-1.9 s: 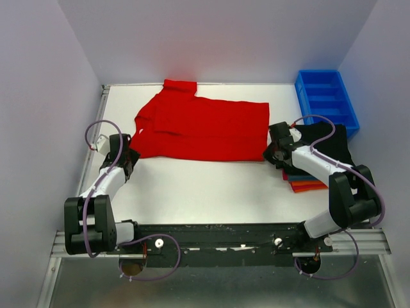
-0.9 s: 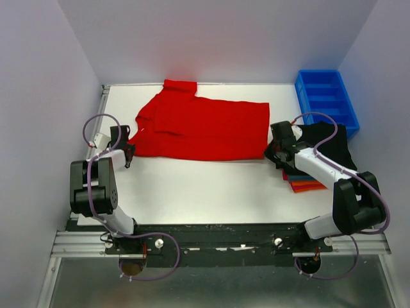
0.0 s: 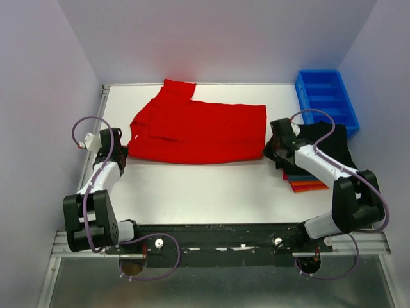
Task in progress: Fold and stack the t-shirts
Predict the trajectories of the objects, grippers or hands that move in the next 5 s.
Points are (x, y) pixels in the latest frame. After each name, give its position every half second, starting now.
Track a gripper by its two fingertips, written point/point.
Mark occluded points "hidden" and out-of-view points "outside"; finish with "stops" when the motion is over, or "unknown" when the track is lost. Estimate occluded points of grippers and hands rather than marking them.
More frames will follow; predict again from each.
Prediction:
red t-shirt: (197, 129) (196, 139) (196, 146) (196, 143) (195, 139) (193, 149) (191, 156) stops
robot's left gripper: (121, 152)/(121, 152) (114, 130)/(114, 130) (120, 177)/(120, 177) (118, 144)/(118, 144) (119, 176)/(119, 176) (115, 181)/(115, 181) (107, 188)/(113, 176) (114, 162)/(124, 148) (129, 107)/(140, 96) (145, 99)/(154, 91) (152, 109)/(160, 102)
robot's right gripper: (265, 153)/(265, 153) (271, 133)/(271, 133) (267, 180)/(267, 180) (266, 168)/(266, 168) (266, 169)/(266, 169) (267, 180)/(267, 180) (265, 188)/(270, 191) (265, 160)/(271, 163) (262, 133)/(268, 135) (258, 132)/(264, 134) (257, 133)/(263, 134)

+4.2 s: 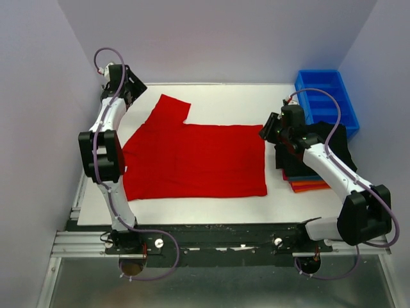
robot's left gripper: (132, 99)/(143, 88) (149, 104)/(158, 96) (155, 108)/(161, 103) (162, 105)/(162, 105) stops
robot's right gripper: (261, 133)/(266, 134) (258, 132)/(263, 134) (257, 132)/(262, 134) (255, 130)/(260, 132) (253, 125)/(260, 127) (259, 125)/(266, 127) stops

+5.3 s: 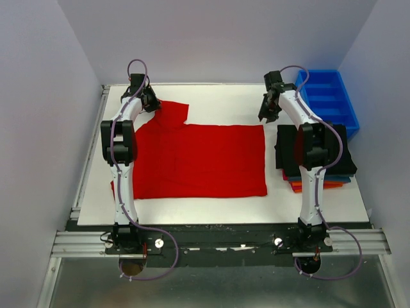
robot's left gripper: (161, 107)/(161, 107) (160, 107)/(160, 107) (160, 107)/(160, 107) (160, 107)/(160, 107) (160, 106)/(160, 106) (160, 106)/(160, 106) (160, 107)/(160, 107) (159, 107)/(159, 107) (158, 104)/(158, 104) (156, 104)/(156, 104) (143, 104)/(143, 104)
robot's right gripper: (262, 121)/(266, 122) (261, 126)/(265, 127) (262, 126)/(264, 127) (264, 118)/(268, 118) (264, 115)/(275, 115) (262, 122)/(267, 122) (259, 124)/(267, 124) (257, 121)/(265, 122) (259, 122)/(263, 122) (257, 121)/(265, 123) (253, 124)/(268, 126)

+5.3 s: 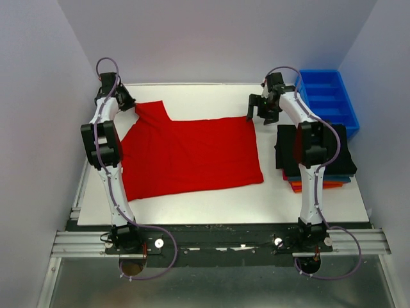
red t-shirt: (183, 153) (183, 153) (183, 153) (183, 153) (183, 153) (183, 153) (183, 155) (183, 158) (183, 162) (183, 165) (184, 167)
robot's left gripper: (135, 104)/(135, 104) (138, 103)/(138, 103) (139, 103)/(139, 103) (140, 102)/(140, 102) (141, 102)/(141, 102) (142, 98)/(142, 98) (143, 110)/(143, 110) (138, 116)/(138, 116) (135, 124)/(135, 124) (130, 126)/(130, 126) (127, 137)/(127, 137)
robot's right gripper: (247, 121)/(263, 124) (244, 115)/(258, 120) (244, 115)/(252, 119) (245, 116)/(246, 117) (251, 117)/(251, 117) (252, 115)/(252, 115) (255, 119)/(255, 119) (258, 128)/(258, 128) (260, 136)/(260, 136) (261, 132)/(261, 132) (262, 140)/(262, 140)

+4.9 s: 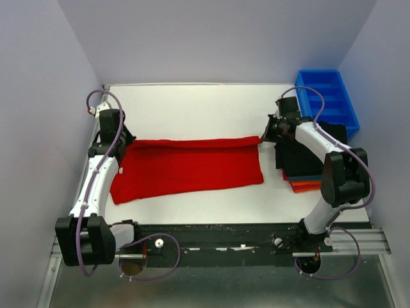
robot's left gripper: (128, 136)/(128, 136) (132, 161)/(132, 161) (128, 170)/(137, 162) (126, 154)/(134, 147) (127, 150)/(135, 143) (131, 160)/(139, 154) (130, 153)/(138, 147) (131, 148)/(134, 146) (130, 153)/(133, 151) stops
robot's right gripper: (262, 139)/(262, 139) (259, 145)/(264, 147) (243, 142)/(254, 144) (186, 152)/(195, 151) (161, 147)/(168, 145) (158, 161)/(164, 160) (163, 167)/(167, 165) (156, 155)/(160, 153) (152, 160)/(156, 158) (155, 164)/(155, 164) (166, 177)/(167, 176)

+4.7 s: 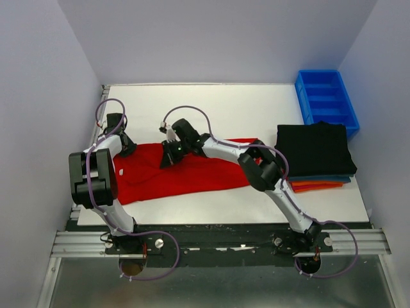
robot's left gripper: (129, 153)/(132, 151) (129, 153)/(132, 151) (127, 150)/(131, 147) (134, 155)/(138, 151) (135, 155)/(140, 152) (135, 156)/(139, 152) (134, 156)/(138, 152) (138, 154)/(138, 154) (139, 168)/(139, 168) (139, 168)/(139, 168) (145, 152)/(145, 152)
robot's right gripper: (160, 168)/(160, 168) (169, 183)/(175, 180) (161, 168)/(168, 164) (151, 167)/(158, 164) (151, 172)/(157, 170) (157, 194)/(162, 191) (159, 196)/(163, 191) (185, 171)/(185, 171) (231, 168)/(231, 168) (249, 173)/(249, 173) (242, 179)/(242, 179)

